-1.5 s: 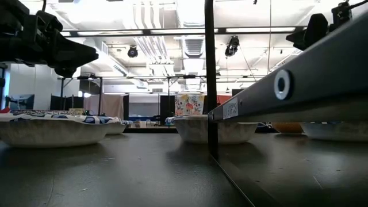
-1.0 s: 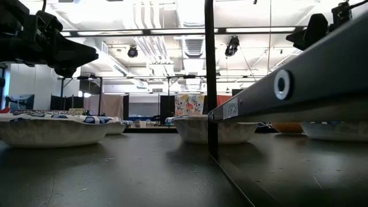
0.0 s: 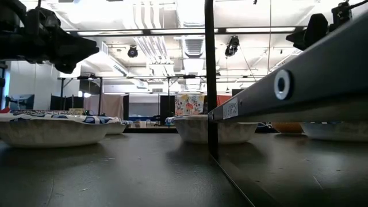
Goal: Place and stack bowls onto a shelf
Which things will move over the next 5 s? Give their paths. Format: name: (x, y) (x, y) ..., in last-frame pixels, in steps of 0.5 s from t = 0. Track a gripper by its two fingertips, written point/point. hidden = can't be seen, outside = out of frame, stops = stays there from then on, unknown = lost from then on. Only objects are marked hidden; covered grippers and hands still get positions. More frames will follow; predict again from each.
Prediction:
blue-patterned paper bowl: (103, 125) (103, 125) (103, 125) (103, 125) (103, 125) (106, 124) (112, 122) (117, 113) (132, 81) (159, 65) (193, 55)
left gripper: (95, 43)/(99, 50) (103, 64)/(101, 71) (100, 90)/(97, 93) (101, 106)/(94, 108) (103, 119)/(95, 119) (103, 121)/(99, 120) (104, 121)/(103, 117) (121, 107)/(120, 102) (135, 73)/(135, 68) (159, 55)/(157, 51) (189, 43)/(186, 39)

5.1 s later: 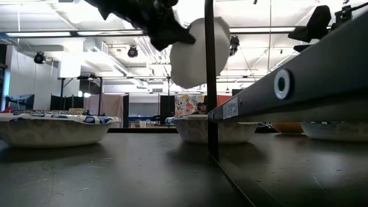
blue-patterned paper bowl: (200, 53) (214, 39) (224, 26) (228, 16) (229, 13) (236, 19) (243, 23) (248, 18) (249, 13) (250, 10) (250, 8)
left gripper: (195, 41)/(193, 37) (208, 22)/(206, 18) (216, 8)/(214, 5) (217, 1)/(215, 1) (218, 0)/(216, 0) (222, 3)/(219, 1) (227, 6)/(224, 3) (232, 5)/(229, 2) (233, 2)/(230, 0) (232, 1)/(230, 0) (231, 0)/(229, 0)
right gripper: (288, 36)/(294, 48) (289, 37)/(294, 50) (289, 34)/(292, 50) (287, 27)/(286, 45) (292, 12)/(286, 33) (293, 4)/(288, 17) (289, 0)/(284, 5) (278, 0)/(272, 1) (273, 0)/(266, 0) outside outside

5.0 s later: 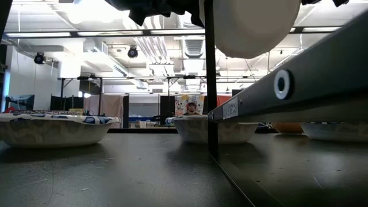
blue-patterned paper bowl: (250, 8) (256, 9) (261, 9) (268, 10) (292, 47) (296, 37) (302, 43) (308, 49) (314, 50) (321, 50) (324, 50)
blue-patterned paper bowl: (216, 129) (216, 129) (216, 129) (216, 129) (216, 129) (216, 129) (224, 129) (233, 129) stops
left gripper: (231, 0)/(229, 0) (233, 0)/(231, 0) (235, 0)/(232, 0) (231, 0)/(230, 0) (221, 0)/(223, 1) (227, 0)/(227, 5) (210, 0)/(212, 7) (193, 0)/(196, 9) outside outside outside
right gripper: outside outside (299, 0)/(294, 0) (302, 0)/(297, 0) (329, 12)/(323, 14) outside outside outside outside outside outside

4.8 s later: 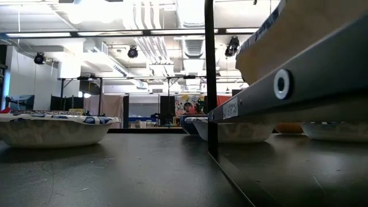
blue-patterned paper bowl: (53, 130) (53, 130) (53, 130) (53, 130) (55, 129) (58, 129) (69, 126) (118, 110) (158, 80) (179, 56) (188, 46)
left gripper: outside outside outside (105, 89)/(108, 85) (98, 101)/(100, 98) (91, 113)/(92, 112) (91, 118)/(92, 117) (124, 94)/(124, 91) (153, 65)/(152, 61) (168, 45)/(166, 41) (174, 36)/(172, 33)
right gripper: outside outside outside (318, 28)/(309, 31) (312, 23)/(302, 29) (306, 18)/(296, 26) (298, 15)/(287, 25) (280, 17)/(272, 26) (248, 15)/(241, 15) (225, 23)/(218, 19) (219, 29)/(213, 27)

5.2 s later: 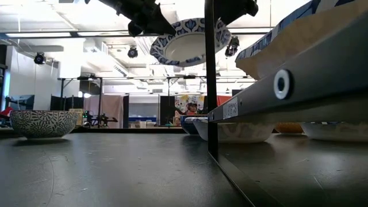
blue-patterned paper bowl: (322, 49) (322, 49) (322, 49) (322, 49) (322, 49) (322, 49) (322, 49) (321, 45) (320, 40) (319, 37) (319, 33)
blue-patterned paper bowl: (190, 43) (195, 38) (198, 39) (218, 47) (253, 36) (276, 9) (305, 30) (309, 28) (314, 25) (316, 21) (314, 13)
left gripper: (175, 34)/(174, 30) (178, 29)/(176, 26) (180, 25)/(177, 24) (181, 22)/(177, 28) (176, 33)/(171, 39) (173, 39)/(167, 44) (172, 41)/(166, 47) (171, 43)/(164, 48) (170, 44)/(163, 49) (168, 47)/(162, 51) (166, 50)/(159, 54)
right gripper: (217, 28)/(212, 28) (216, 25)/(213, 23) (216, 27)/(215, 23) (228, 38)/(228, 34) (252, 38)/(254, 33) outside outside outside outside outside outside

